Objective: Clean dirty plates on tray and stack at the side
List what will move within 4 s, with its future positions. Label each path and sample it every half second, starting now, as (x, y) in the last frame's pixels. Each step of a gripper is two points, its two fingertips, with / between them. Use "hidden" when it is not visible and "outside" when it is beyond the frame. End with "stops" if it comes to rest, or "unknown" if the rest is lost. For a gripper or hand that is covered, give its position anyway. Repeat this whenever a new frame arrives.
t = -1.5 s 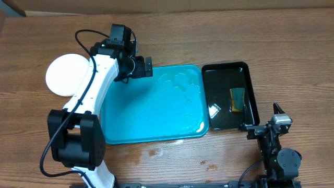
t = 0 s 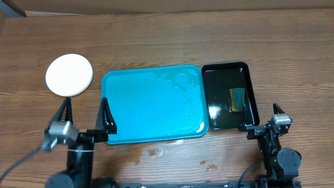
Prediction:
robot's left gripper: (69, 97)/(102, 97) (77, 102)/(106, 102) (89, 109)/(114, 105) (91, 111)/(118, 109) stops

